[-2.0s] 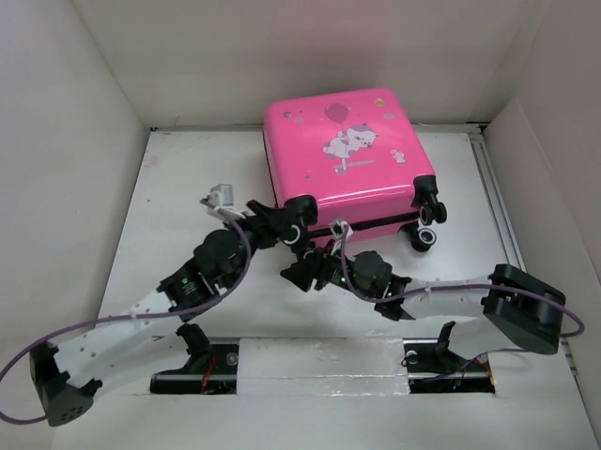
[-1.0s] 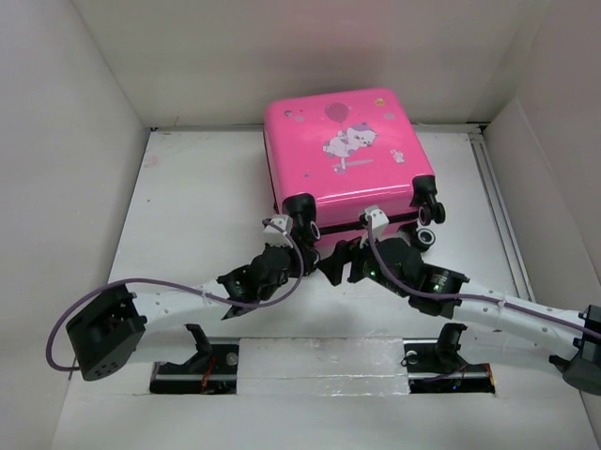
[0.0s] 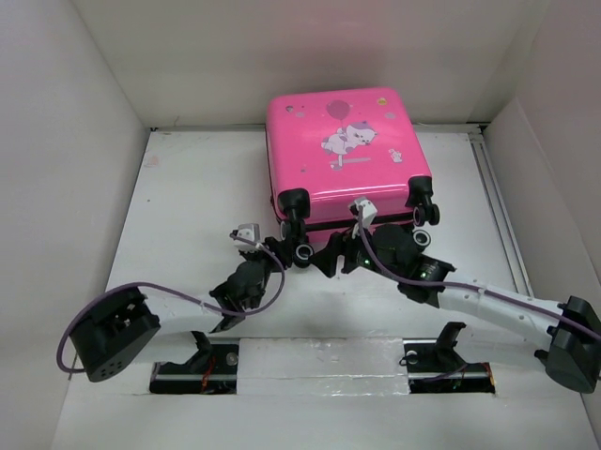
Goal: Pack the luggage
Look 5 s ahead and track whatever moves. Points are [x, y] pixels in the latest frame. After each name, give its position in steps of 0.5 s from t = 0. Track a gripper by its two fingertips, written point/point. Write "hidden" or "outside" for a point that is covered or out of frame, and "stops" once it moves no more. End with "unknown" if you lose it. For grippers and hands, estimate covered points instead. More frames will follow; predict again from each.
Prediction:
pink hard-shell suitcase: [347, 164] [347, 164] [347, 163] [347, 163] [348, 163] [348, 162] [347, 163] [347, 163] [347, 163] [351, 162] [367, 161]
robot's left gripper: [274, 239]/[289, 238] [287, 236]/[298, 237] [288, 232]/[291, 233] [284, 231]/[286, 231] [277, 230]/[281, 230] [276, 237]/[293, 238] [282, 239]/[299, 240] [263, 232]/[274, 230] [263, 219]/[274, 215] [278, 220]/[289, 217] [312, 229]/[324, 229]
robot's right gripper: [309, 256]/[328, 246] [309, 253]/[324, 243] [311, 258]/[327, 247] [288, 230]/[310, 222] [275, 225]/[293, 221] [285, 216]/[296, 214] [285, 217]/[286, 217] [293, 223]/[312, 217] [273, 227]/[293, 220] [292, 226]/[310, 220] [359, 233]/[381, 229]

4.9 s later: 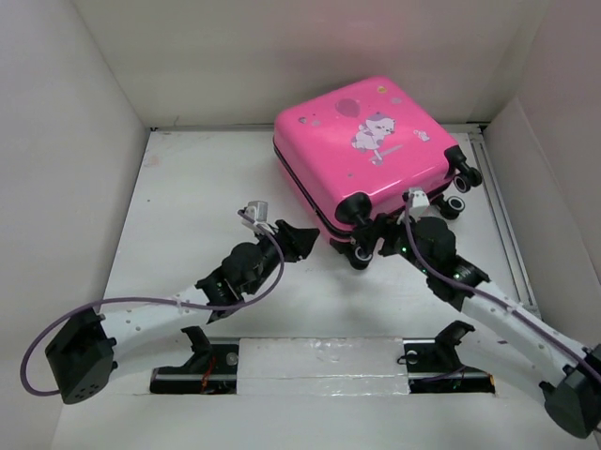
robot's left gripper: [305, 228]/[316, 228] [339, 225]/[352, 229] [351, 230]/[364, 233] [351, 231]/[362, 235] [350, 227]/[360, 230] [350, 228]/[359, 230] [357, 228]/[363, 230] [333, 222]/[348, 226] [301, 205]/[317, 203] [305, 206]/[316, 206] [305, 211]/[313, 211]
robot's right gripper: [353, 231]/[373, 228] [382, 244]/[382, 244] [352, 248]/[358, 247] [347, 249]/[358, 247] [346, 242]/[357, 239] [349, 236]/[351, 235] [343, 245]/[343, 245] [335, 246]/[335, 246] [333, 248]/[333, 248] [322, 242]/[322, 242] [285, 249]/[301, 238]

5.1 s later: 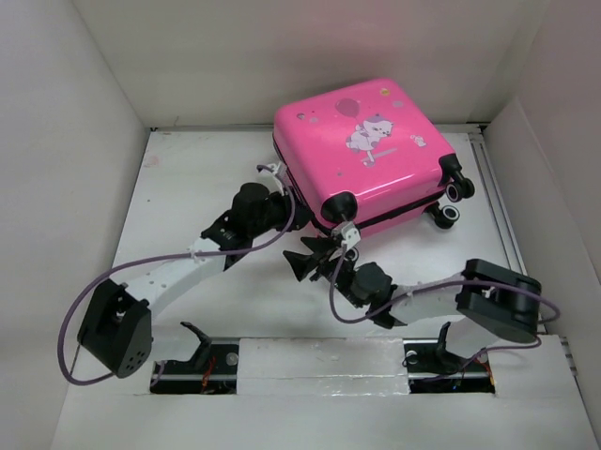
robot's left gripper: [304, 213]/[312, 213] [303, 238]/[311, 239] [316, 231]/[328, 233] [319, 231]/[327, 233] [322, 229]/[325, 230] [317, 229]/[330, 231] [325, 231]/[327, 232] [298, 217]/[300, 217] [265, 211]/[286, 206] [249, 218]/[279, 209] [257, 227]/[285, 223]
robot's right gripper: [285, 248]/[301, 237] [319, 235]/[338, 225] [330, 229]/[361, 224] [334, 221]/[352, 218] [333, 220]/[351, 217] [332, 220]/[347, 217] [333, 220]/[347, 217] [340, 221]/[354, 218] [338, 225]/[350, 221] [330, 239]/[355, 231] [320, 233]/[346, 224]

